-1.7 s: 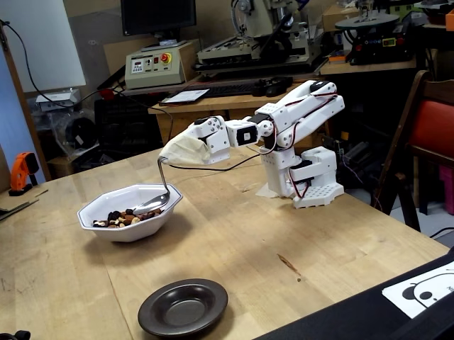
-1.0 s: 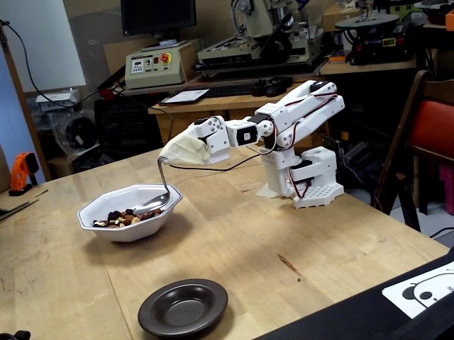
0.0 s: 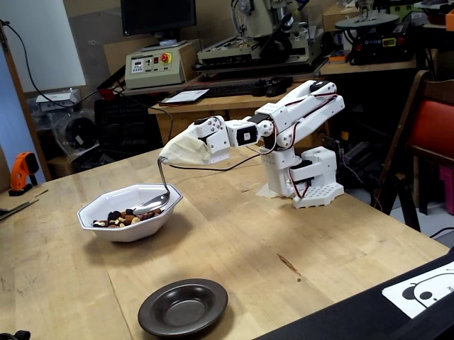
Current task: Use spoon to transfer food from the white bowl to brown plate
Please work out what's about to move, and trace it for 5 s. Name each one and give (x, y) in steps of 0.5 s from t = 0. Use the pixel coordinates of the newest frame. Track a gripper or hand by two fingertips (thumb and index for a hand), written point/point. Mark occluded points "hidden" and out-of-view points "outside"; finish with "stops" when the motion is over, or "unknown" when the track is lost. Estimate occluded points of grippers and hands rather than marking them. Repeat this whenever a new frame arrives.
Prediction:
bent metal spoon: (157, 194) (157, 194) (157, 194) (157, 194) (157, 194) (157, 194) (158, 197) (160, 195) (157, 188) (126, 176) (127, 175)
white taped gripper: (160, 157)/(162, 161) (160, 157)/(162, 161) (160, 157)/(162, 161) (160, 157)/(162, 161) (160, 157)/(162, 161) (160, 157)/(162, 161) (160, 159)/(162, 164) (159, 157)/(162, 162) (154, 150)/(156, 155) (124, 136)/(127, 141) (127, 141)/(129, 146)

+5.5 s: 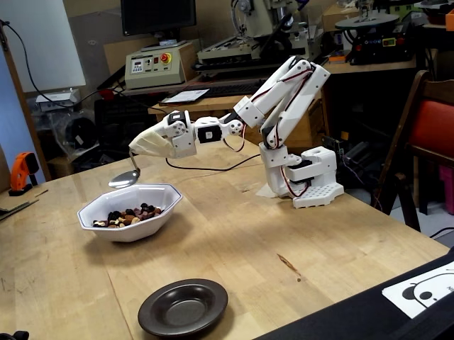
bent metal spoon: (128, 174) (132, 176) (135, 179) (142, 191) (142, 191) (133, 191) (126, 193) (136, 201) (138, 203) (141, 210) (143, 215)
white taped gripper: (129, 146)/(132, 151) (133, 151)/(135, 156) (137, 156)/(139, 161) (142, 169)/(144, 173) (143, 173)/(146, 178) (133, 175)/(136, 178) (126, 178)/(129, 182) (138, 189)/(141, 192) (138, 190)/(141, 194) (139, 195)/(142, 199) (139, 197)/(142, 202)

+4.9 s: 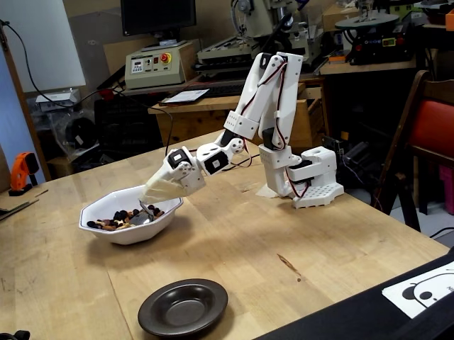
bent metal spoon: (144, 215) (139, 214) (131, 209) (123, 203) (120, 194) (115, 168) (128, 188) (136, 180) (158, 185) (180, 195) (189, 207)
portion of nuts and dried fruit: (128, 225) (127, 226) (121, 222) (113, 215) (112, 205) (110, 175) (124, 197) (131, 189) (152, 195) (175, 207) (184, 220)
white taped gripper: (140, 198)/(143, 203) (135, 191)/(138, 196) (131, 181)/(133, 186) (127, 170)/(130, 175) (127, 160)/(129, 165) (126, 132)/(128, 137) (132, 151)/(135, 156) (142, 141)/(145, 146) (163, 142)/(166, 148) (182, 151)/(186, 157) (189, 163)/(193, 169)
human hand: outside (1, 100)/(1, 109) (2, 85)/(4, 93) (4, 64)/(7, 71) outside outside outside outside outside outside outside

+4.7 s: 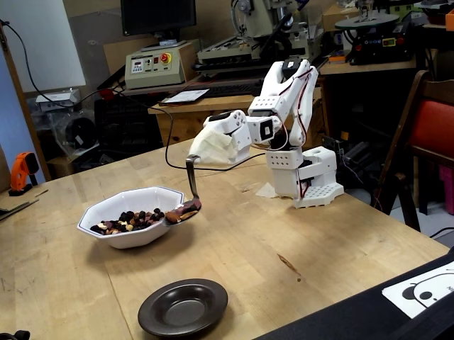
bent metal spoon: (187, 200) (190, 212) (193, 224) (195, 235) (196, 247) (195, 255) (183, 251) (179, 249) (177, 251) (176, 260) (173, 266)
portion of nuts and dried fruit: (182, 212) (186, 224) (189, 236) (192, 248) (193, 259) (191, 268) (178, 267) (174, 265) (173, 270) (177, 291) (181, 308)
white taped gripper: (188, 157)/(192, 162) (190, 168)/(193, 173) (191, 179)/(195, 185) (193, 191)/(197, 196) (195, 204)/(199, 209) (194, 213)/(198, 217) (184, 207)/(189, 211) (184, 207)/(189, 211) (183, 209)/(188, 213) (185, 222)/(190, 226) (186, 231)/(191, 235)

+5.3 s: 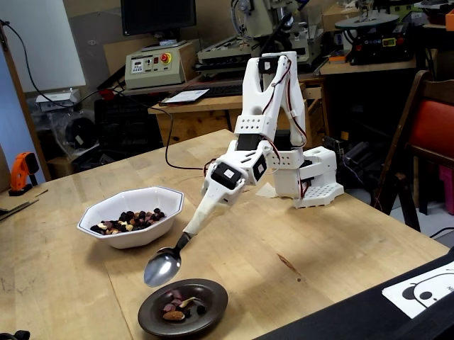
bent metal spoon: (167, 262) (164, 261) (181, 270) (173, 222) (159, 205) (155, 197) (160, 197) (165, 195) (162, 183) stops
white taped gripper: (184, 231)/(189, 234) (184, 230)/(189, 234) (187, 232)/(192, 236) (183, 179)/(187, 184) (166, 163)/(170, 168) (158, 157)/(161, 163) (162, 159)/(165, 164) (169, 157)/(173, 162) (168, 145)/(171, 151) stops

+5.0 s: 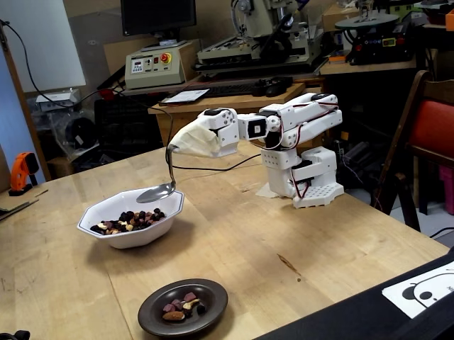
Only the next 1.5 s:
bent metal spoon: (162, 183) (161, 183) (155, 179) (146, 173)
white taped gripper: (168, 145)/(171, 151) (167, 145)/(170, 150) (162, 141)/(165, 147) (154, 137)/(156, 143)

